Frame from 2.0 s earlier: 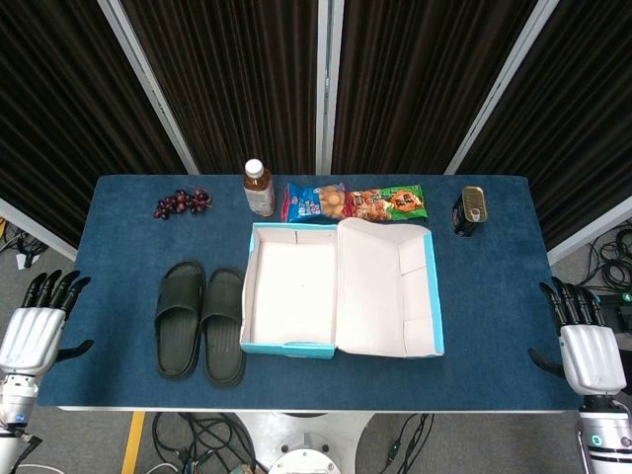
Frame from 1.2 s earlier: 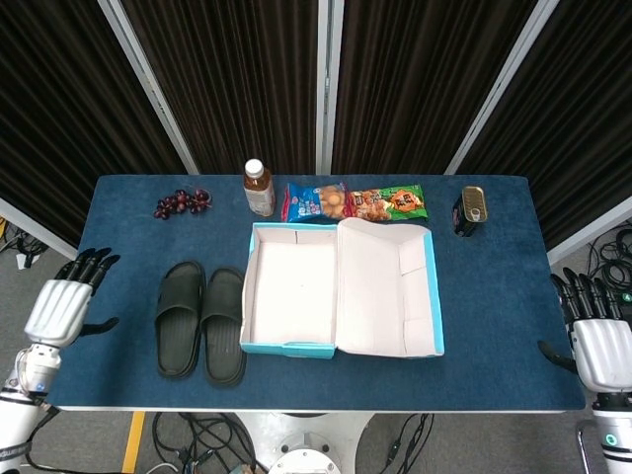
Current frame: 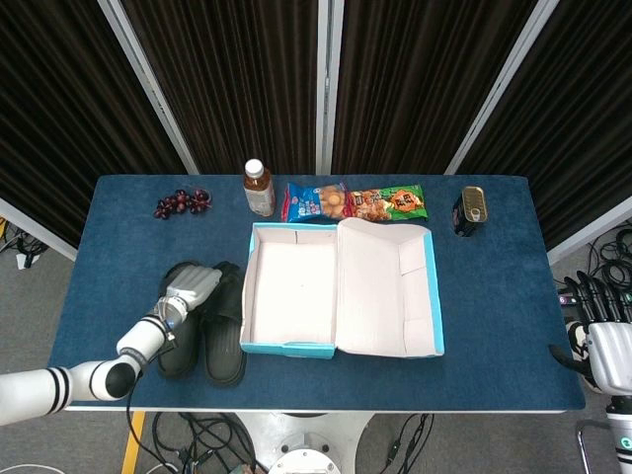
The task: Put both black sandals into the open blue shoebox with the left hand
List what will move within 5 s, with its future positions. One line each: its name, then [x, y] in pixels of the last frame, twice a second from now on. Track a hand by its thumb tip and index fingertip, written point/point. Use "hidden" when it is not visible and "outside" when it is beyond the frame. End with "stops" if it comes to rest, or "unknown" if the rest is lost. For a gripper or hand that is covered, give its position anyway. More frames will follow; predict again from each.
black sandal: [224, 326] [224, 326] [222, 324] [201, 299] [244, 264] [300, 263] [307, 276] [314, 286] [317, 293] stops
left robot hand: [215, 308]/[239, 271] [219, 311]/[240, 276] [215, 308]/[233, 276] [188, 287]/[201, 249] [223, 257]/[237, 206] [281, 255]/[294, 208] [294, 271]/[304, 225] [301, 280]/[313, 238] [304, 286]/[315, 245] [304, 287]/[313, 232] [273, 284]/[281, 221]
right robot hand: [549, 347]/[565, 277] [550, 348]/[567, 279] [552, 345]/[570, 276] [554, 343]/[572, 275] [558, 335]/[574, 265] [559, 336]/[574, 265] [556, 337]/[572, 267] stops

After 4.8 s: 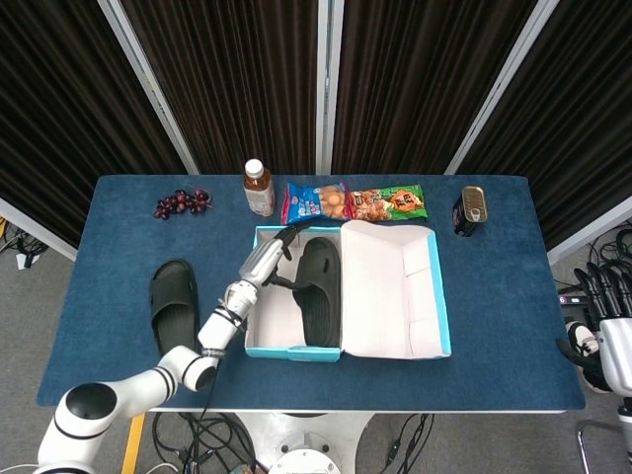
black sandal: [175, 316] [175, 316] [175, 316] [176, 321] [193, 293] [241, 265] [274, 271] [279, 284] [278, 293] stops
left robot hand: [301, 287]/[309, 225] [230, 279]/[238, 214] [179, 299]/[193, 254] [167, 308]/[181, 273] [181, 283]/[190, 240] [224, 257]/[230, 209] [257, 265]/[268, 217] [266, 279]/[277, 233] [265, 287]/[275, 244] [266, 291]/[279, 240] [263, 298]/[281, 247]
right robot hand: [557, 341]/[574, 270] [554, 339]/[571, 270] [547, 340]/[561, 270] [545, 340]/[559, 271] [545, 340]/[559, 271] [547, 341]/[564, 273] [551, 343]/[568, 274] stops

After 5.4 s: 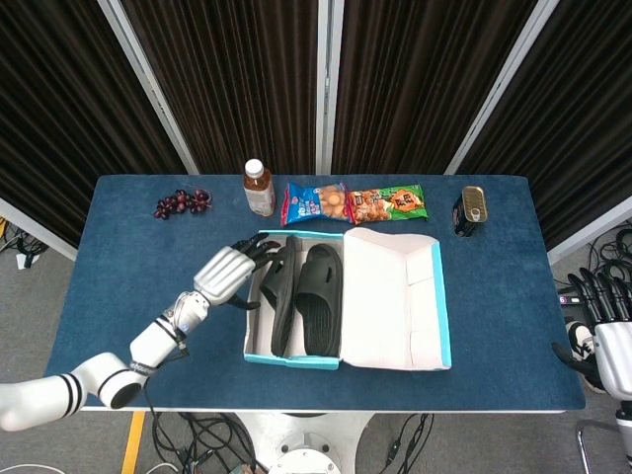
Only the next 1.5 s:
left robot hand: [260, 304]/[283, 256] [263, 316]/[281, 276] [265, 324]/[283, 286] [221, 283]/[234, 246]

